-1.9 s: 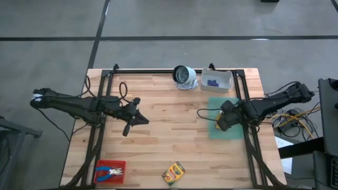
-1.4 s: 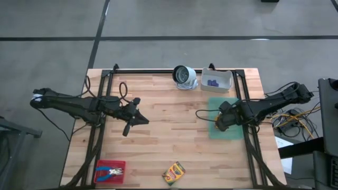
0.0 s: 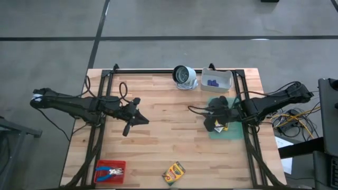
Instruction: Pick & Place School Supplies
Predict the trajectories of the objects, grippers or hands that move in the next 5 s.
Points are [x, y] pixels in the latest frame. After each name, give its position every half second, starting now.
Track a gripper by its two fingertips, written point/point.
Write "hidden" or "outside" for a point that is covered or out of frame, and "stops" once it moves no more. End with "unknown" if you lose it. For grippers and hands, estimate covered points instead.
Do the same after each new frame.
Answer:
robot's left gripper: [149, 121]/[148, 123] [149, 121]/[148, 123] [149, 121]/[148, 123] [149, 121]/[148, 122] [149, 122]/[149, 123] [152, 140]/[151, 141] [157, 158]/[156, 159] [164, 166]/[163, 167] [164, 172]/[163, 173] [168, 171]/[167, 172] [171, 173]/[170, 174]
robot's right gripper: [202, 113]/[205, 109] [195, 129]/[195, 124] [189, 133]/[190, 128] [185, 135]/[185, 131] stops

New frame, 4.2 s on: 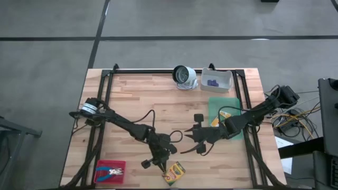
yellow and green crayon box: [174, 173] [174, 173] [174, 173] [173, 173] [176, 166] [179, 150] [177, 136] [176, 134] stops
robot's left gripper: [166, 172]/[164, 173] [170, 170]/[169, 171] [168, 178]/[167, 179] [171, 176]/[170, 177] [172, 166]/[172, 168] [174, 142]/[173, 143] [175, 134]/[175, 135] [167, 129]/[166, 130] [166, 127]/[166, 128] [165, 125]/[166, 125] [162, 121]/[162, 122]
robot's right gripper: [185, 135]/[185, 132] [185, 135]/[185, 132] [185, 135]/[185, 132] [184, 135]/[184, 132] [184, 135]/[184, 132] [184, 135]/[185, 132] [184, 135]/[185, 132] [183, 138]/[184, 136] [178, 142]/[179, 140] [178, 142]/[178, 140] [179, 136]/[179, 134]

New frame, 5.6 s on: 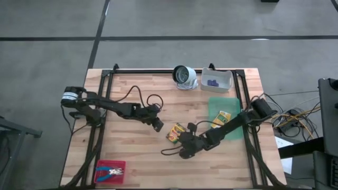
robot's left gripper: [161, 122]/[162, 122] [162, 122]/[163, 123] [163, 124]/[164, 125] [164, 125]/[165, 125] [165, 124]/[165, 125] [165, 125]/[165, 126] [164, 127]/[165, 127] [164, 127]/[165, 127] [164, 127]/[165, 129] [165, 125]/[168, 130] [166, 128]/[169, 133]

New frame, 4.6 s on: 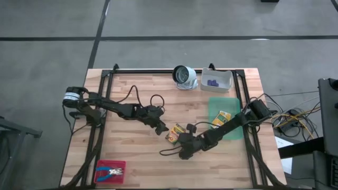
robot's left gripper: [166, 125]/[169, 129] [166, 129]/[169, 133] stops

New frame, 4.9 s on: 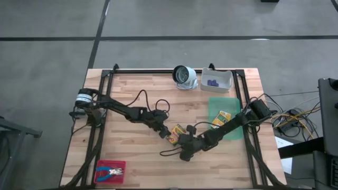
yellow and green crayon box: [176, 135] [176, 135] [177, 135] [177, 135] [177, 135] [177, 135] [180, 135] [186, 134] [193, 132] [199, 131] [209, 127]
robot's left gripper: [168, 129]/[171, 133] [171, 132]/[174, 136] [172, 133]/[174, 136] [172, 134]/[173, 136] [172, 135]/[173, 136] [173, 135]/[173, 136] [176, 134]/[176, 135] [181, 133]/[181, 134] [189, 130]/[189, 131] [193, 129]/[193, 130] [203, 127]/[203, 128]
robot's right gripper: [178, 143]/[178, 141] [178, 143]/[178, 141] [178, 143]/[178, 141] [178, 143]/[178, 141] [178, 141]/[178, 139] [179, 142]/[180, 140] [185, 146]/[186, 144] [186, 146]/[187, 144] [190, 146]/[190, 144] [195, 159]/[195, 157] [200, 163]/[199, 161]

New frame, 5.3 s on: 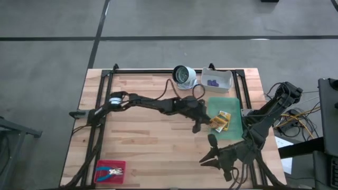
yellow and green crayon box: [218, 122] [220, 122] [205, 122] [192, 121] [187, 122] [187, 122] [187, 123] [186, 127] [185, 130] stops
robot's left gripper: [211, 120]/[211, 121] [213, 120]/[213, 121] [209, 124]/[208, 126] [184, 118]/[183, 120] [181, 119]/[181, 121] [181, 119]/[181, 121] [181, 120]/[181, 121] [182, 122]/[181, 124] [181, 127]/[180, 128] stops
robot's right gripper: [201, 164]/[200, 162] [201, 164]/[200, 162] [202, 166]/[201, 164] [201, 168]/[200, 166] [200, 168]/[199, 165] [196, 157]/[195, 151] [194, 148]/[195, 136] [194, 138]/[197, 127] [190, 130]/[194, 120] [188, 134]/[191, 124] [191, 135]/[193, 124]

